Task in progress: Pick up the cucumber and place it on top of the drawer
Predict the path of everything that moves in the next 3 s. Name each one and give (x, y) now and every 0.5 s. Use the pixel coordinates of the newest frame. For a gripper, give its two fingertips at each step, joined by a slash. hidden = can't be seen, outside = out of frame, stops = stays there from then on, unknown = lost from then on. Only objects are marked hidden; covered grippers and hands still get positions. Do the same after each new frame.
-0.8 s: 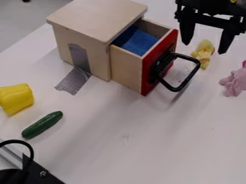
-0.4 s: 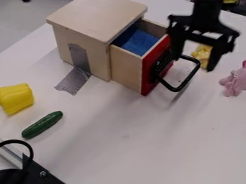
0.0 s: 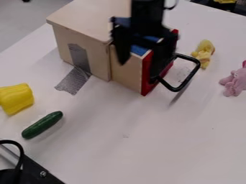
green cucumber: (42, 125) (42, 126) (43, 126) (44, 131) (50, 111) (66, 51) (88, 18)
black robot gripper: (122, 65)/(153, 78) (87, 89)/(112, 104) (52, 114)/(70, 130) (41, 128)/(54, 140) (49, 107)/(60, 114) (63, 48)/(76, 53) (83, 16)/(96, 20)

